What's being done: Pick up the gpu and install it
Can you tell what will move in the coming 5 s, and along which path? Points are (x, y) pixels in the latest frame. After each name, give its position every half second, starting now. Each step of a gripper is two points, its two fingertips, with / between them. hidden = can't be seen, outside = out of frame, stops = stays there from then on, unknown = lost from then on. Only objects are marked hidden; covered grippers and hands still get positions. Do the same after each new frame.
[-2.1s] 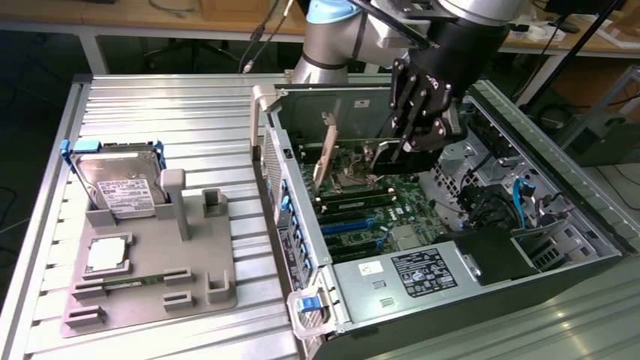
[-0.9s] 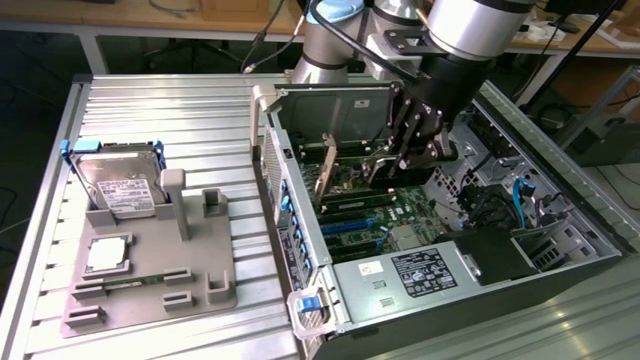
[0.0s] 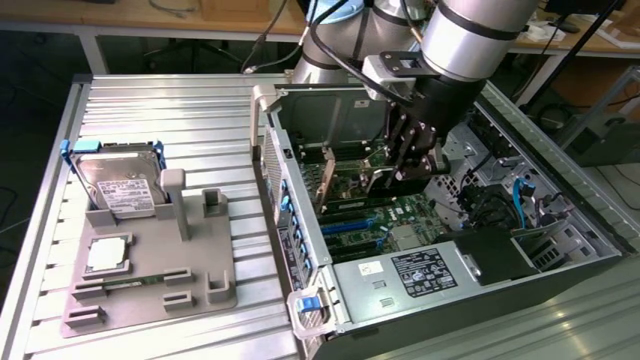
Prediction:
graphics card with metal bracket: (373, 184) (371, 189) (369, 194) (368, 197) (366, 201) (365, 205) (364, 207) stops
gripper: (387, 174)/(392, 183) (385, 179)/(389, 188) (383, 184)/(387, 193) (382, 188)/(386, 197) (380, 192)/(384, 201) (378, 196)/(382, 205) (377, 199)/(381, 208) stops

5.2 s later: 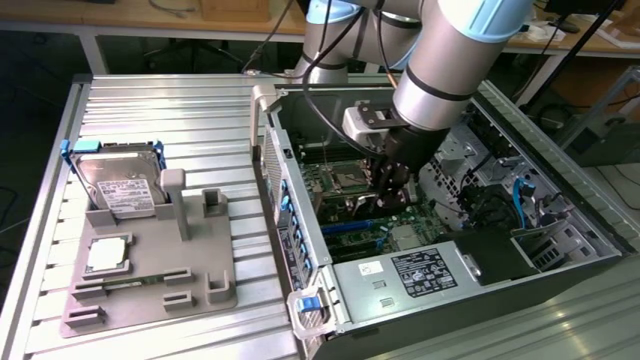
graphics card with metal bracket: (359, 206) (355, 205) (351, 204) (349, 206) (347, 210) (345, 213) stops
gripper: (371, 198)/(375, 207) (367, 195)/(371, 204) (362, 196)/(365, 205) (360, 198)/(364, 207) (359, 202)/(362, 211) (356, 207)/(360, 216) stops

